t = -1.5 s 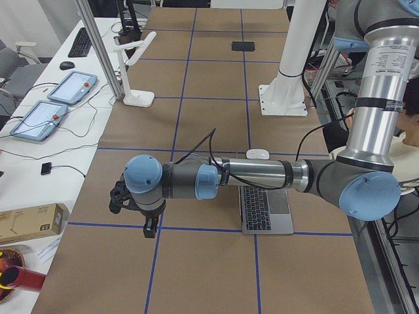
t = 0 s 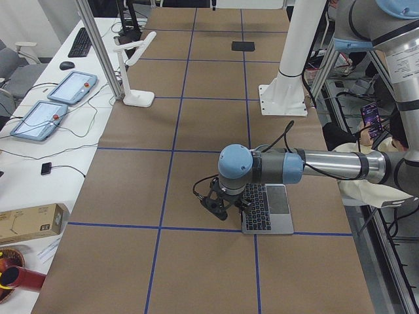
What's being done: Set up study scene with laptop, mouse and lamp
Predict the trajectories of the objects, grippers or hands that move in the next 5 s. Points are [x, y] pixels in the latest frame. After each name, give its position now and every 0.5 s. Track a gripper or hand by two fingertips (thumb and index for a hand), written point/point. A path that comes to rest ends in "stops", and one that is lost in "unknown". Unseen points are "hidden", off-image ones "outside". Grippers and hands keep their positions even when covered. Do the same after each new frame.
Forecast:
grey laptop: [264, 205] [264, 205] [264, 205] [264, 205] [262, 203] [258, 198] [252, 192] [229, 162] [205, 133] [191, 117] [181, 108]
person's left hand: [367, 129]/[361, 122] [370, 130]/[362, 124] [372, 132]/[364, 126] [374, 133]/[365, 127] [376, 133]/[366, 127] [379, 133]/[366, 127] stops
robot's left gripper: [237, 211]/[218, 195] [246, 202]/[223, 193] [245, 190]/[222, 185] [248, 185]/[226, 181] [246, 181]/[231, 179] [238, 174]/[237, 174] [236, 160]/[235, 159] [219, 135]/[218, 135] [190, 97]/[189, 97] [182, 78]/[181, 78] [168, 71]/[167, 71]
robot's right gripper: [215, 11]/[214, 7] [218, 13]/[217, 8] [219, 13]/[218, 9] [219, 13]/[217, 9] [220, 13]/[218, 9] [220, 13]/[218, 9] [220, 13]/[219, 9] [224, 14]/[223, 10] [225, 14]/[224, 10] [227, 14]/[226, 10] [229, 14]/[228, 10]

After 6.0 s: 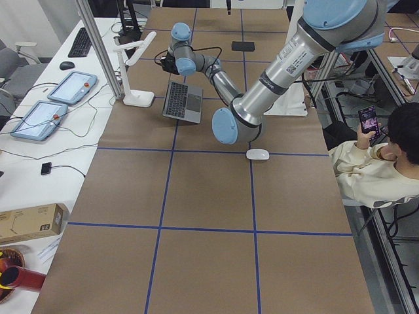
robot's left gripper: [172, 72]/[171, 72] [175, 74]/[171, 72] [183, 80]/[169, 70] [183, 94]/[173, 81] [170, 126]/[169, 110] [169, 149]/[176, 133] [173, 165]/[183, 147] [172, 167]/[182, 149] [171, 167]/[181, 149] [171, 168]/[181, 150] [169, 171]/[180, 152]
robot's right gripper: [230, 15]/[230, 11] [231, 16]/[230, 11] [230, 16]/[230, 11] [223, 16]/[226, 12] [222, 17]/[225, 14] [226, 26]/[228, 25] [234, 37]/[235, 35] [241, 43]/[240, 41] [245, 47]/[244, 44] [246, 47]/[246, 47] [237, 43]/[237, 43]

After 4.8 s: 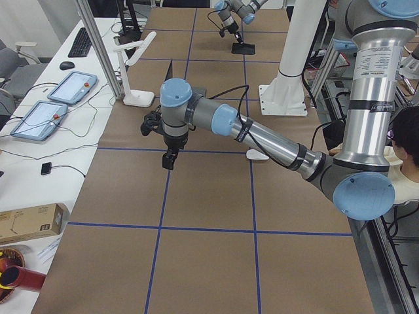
black mouse pad: [244, 49] [226, 47] [209, 45] [202, 47] [194, 48] [194, 59] [194, 70] [194, 75] stops
robot's left gripper: [170, 169]/[180, 150] [168, 175]/[180, 156] [167, 179]/[179, 159] [167, 183]/[179, 163] [170, 184]/[179, 163] [180, 187]/[182, 166] [190, 183]/[187, 163] [206, 159]/[203, 142] [227, 149]/[225, 136] [246, 155]/[245, 142] [257, 160]/[257, 148]
robot's right gripper: [242, 45]/[242, 45] [225, 41]/[225, 41] [210, 42]/[210, 42] [202, 42]/[202, 42] [198, 47]/[198, 46] [198, 49]/[199, 42] [200, 45]/[199, 36] [202, 35]/[199, 26] [202, 29]/[198, 20] stops

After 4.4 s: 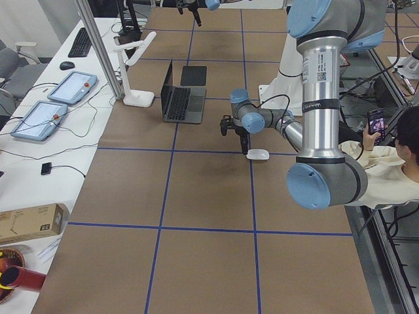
white computer mouse: [257, 154] [257, 154] [257, 153] [255, 151] [248, 143] [241, 134] [229, 114] [218, 93] [207, 76] [202, 71] [198, 75]
person's left hand: [379, 134]/[367, 126] [379, 135]/[367, 126] [380, 135]/[367, 127] [378, 135]/[367, 126] [374, 132]/[366, 125] [370, 130]/[365, 124] [369, 129]/[366, 124] stops
robot's left gripper: [244, 154]/[244, 141] [256, 160]/[256, 147] [263, 162]/[263, 150] [263, 159]/[263, 151] [259, 157]/[259, 148] [247, 140]/[248, 131] [230, 114]/[232, 105] [220, 95]/[221, 87] [212, 81]/[213, 74] [207, 78]/[207, 71] [202, 80]/[203, 74]

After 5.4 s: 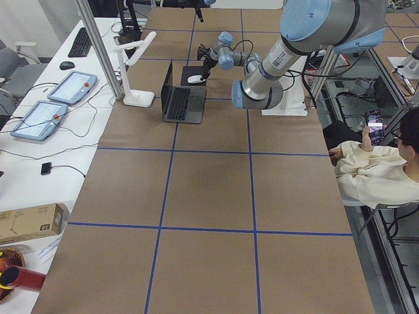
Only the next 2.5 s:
robot's left gripper: [201, 80]/[202, 74] [207, 74]/[208, 64] [210, 87]/[212, 76] [194, 115]/[198, 104] [183, 155]/[189, 141] [179, 201]/[186, 182]
robot's right gripper: [204, 23]/[201, 16] [202, 21]/[200, 14] [197, 18]/[197, 11] [196, 16]/[196, 8] [200, 11]/[199, 5] [207, 5]/outside

